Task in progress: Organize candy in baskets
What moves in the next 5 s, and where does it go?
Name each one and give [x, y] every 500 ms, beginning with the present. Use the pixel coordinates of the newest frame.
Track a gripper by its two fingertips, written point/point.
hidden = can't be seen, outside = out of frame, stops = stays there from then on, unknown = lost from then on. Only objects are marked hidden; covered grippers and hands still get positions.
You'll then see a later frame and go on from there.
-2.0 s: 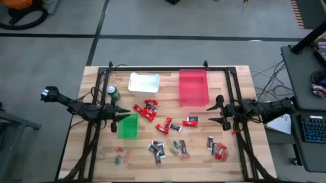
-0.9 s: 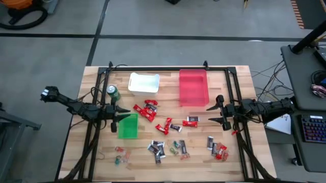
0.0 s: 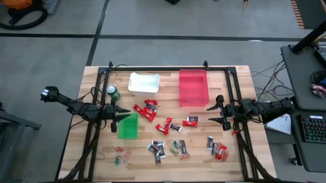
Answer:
robot's left gripper: [130, 112]/[130, 115] [130, 112]/[130, 115] [130, 112]/[130, 115] [130, 112]/[130, 114] [124, 103]/[123, 105] [131, 106]/[130, 108] [136, 108]/[136, 110] [148, 113]/[148, 115] [150, 114]/[150, 116] stops
robot's right gripper: [207, 120]/[205, 112] [207, 120]/[205, 112] [207, 120]/[205, 112] [207, 120]/[205, 112] [210, 110]/[208, 103] [201, 112]/[201, 106] [200, 114]/[202, 108] [196, 115]/[198, 109] [194, 118]/[196, 112] [193, 127]/[194, 120] [190, 128]/[191, 122]

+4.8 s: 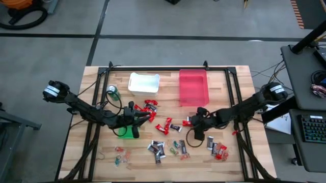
red wrapped candy bar: [190, 124] [190, 124] [188, 125] [181, 121] [185, 99] [189, 81] stops
robot's left gripper: [150, 114]/[151, 116] [150, 114]/[151, 116] [150, 114]/[151, 116] [151, 115]/[151, 117] [151, 115]/[151, 118] [150, 114]/[151, 117] [150, 111]/[150, 114] [150, 111]/[150, 114] [151, 115]/[152, 118] [155, 121]/[155, 124] [150, 117]/[150, 121]
robot's right gripper: [191, 128]/[192, 121] [190, 127]/[190, 124] [188, 126]/[189, 126] [181, 121]/[181, 120] [182, 95]/[182, 95] [191, 78]/[191, 78] [191, 80]/[191, 78] [190, 79]/[191, 76] [187, 90]/[188, 87] [188, 105]/[189, 101] [188, 108]/[188, 104]

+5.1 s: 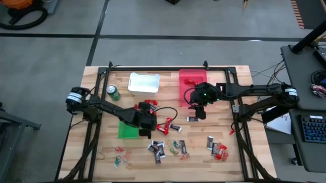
red wrapped candy bar: hidden hidden hidden hidden [160, 120] [160, 120] [162, 120] [163, 120] [163, 119] [168, 118] [173, 119]
robot's left gripper: [150, 115]/[150, 119] [150, 116]/[150, 119] [151, 117]/[151, 117] [159, 120]/[159, 120] [157, 120]/[157, 120] [158, 118]/[158, 122] [158, 118]/[158, 123] [158, 119]/[158, 121] [159, 119]/[159, 119] [167, 118]/[167, 119] [171, 120]/[171, 120]
robot's right gripper: [189, 108]/[189, 104] [189, 109]/[189, 105] [189, 109]/[189, 105] [189, 109]/[189, 105] [190, 109]/[190, 106] [190, 109]/[190, 106] [190, 109]/[190, 106] [190, 113]/[190, 110] [189, 119]/[189, 116] [185, 122]/[184, 118] [180, 120]/[180, 115]

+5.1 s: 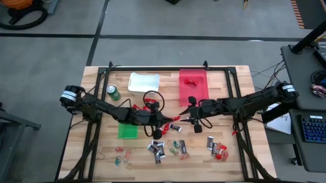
red wrapped candy bar: [174, 119] [175, 119] [177, 120] [190, 96] [189, 94] stops
robot's left gripper: [172, 120]/[172, 120] [175, 121]/[175, 121] [175, 120]/[175, 120] [164, 105]/[164, 105] [162, 106]/[162, 106] [159, 125]/[159, 129] [154, 141]/[153, 147] [154, 141]/[155, 147] [156, 140]/[156, 146] [157, 139]/[157, 144] [157, 142]/[157, 142]
robot's right gripper: [180, 120]/[179, 115] [178, 121]/[177, 116] [178, 120]/[178, 119] [195, 86]/[195, 86] [192, 85]/[195, 83] [185, 110]/[186, 106] [186, 122]/[187, 118] stops

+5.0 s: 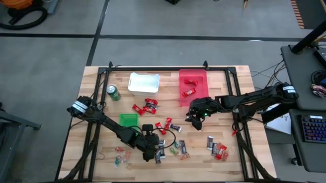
robot's left gripper: [157, 142]/[157, 142] [156, 138]/[156, 138] [144, 130]/[144, 130] [129, 121]/[129, 121] [127, 121]/[127, 122] [129, 120]/[130, 123] [149, 122]/[149, 124] [153, 118]/[153, 120] [153, 118]/[153, 119] [152, 116]/[153, 117] [152, 113]/[152, 115]
robot's right gripper: [185, 120]/[186, 116] [185, 120]/[186, 116] [185, 120]/[186, 115] [184, 120]/[185, 115] [184, 120]/[185, 115] [184, 120]/[185, 116] [185, 122]/[186, 118] [178, 122]/[177, 117] [182, 127]/[184, 123] [201, 138]/[205, 135] [209, 141]/[214, 139]

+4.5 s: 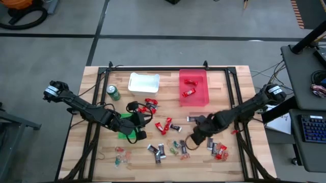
brown and silver candy bar: [210, 143] hidden hidden hidden hidden hidden hidden [205, 139] [205, 138] [205, 135] [205, 132]
robot's right gripper: [201, 138]/[205, 135] [209, 141]/[214, 139] [207, 142]/[211, 139] [205, 141]/[210, 139] [203, 138]/[207, 136] [199, 135]/[203, 133] [201, 142]/[203, 138] [200, 142]/[202, 137] [206, 140]/[208, 137] [206, 132]/[208, 129] [203, 131]/[206, 127]

